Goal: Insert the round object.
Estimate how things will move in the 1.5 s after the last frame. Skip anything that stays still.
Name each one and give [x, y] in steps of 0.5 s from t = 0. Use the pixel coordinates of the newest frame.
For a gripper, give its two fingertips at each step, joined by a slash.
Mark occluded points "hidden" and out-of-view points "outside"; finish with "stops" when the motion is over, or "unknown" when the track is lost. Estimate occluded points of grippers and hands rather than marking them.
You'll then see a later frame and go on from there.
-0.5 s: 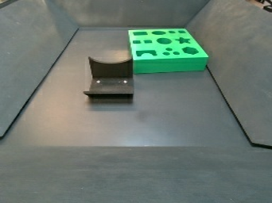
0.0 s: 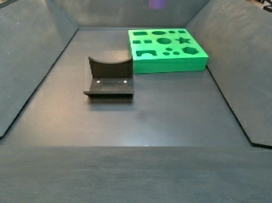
purple cylinder: [158, 0] [166, 12] [167, 26] [167, 26]
robot gripper: outside [157, 5]/[176, 5] [159, 20]/[177, 19] [158, 20]/[176, 19]

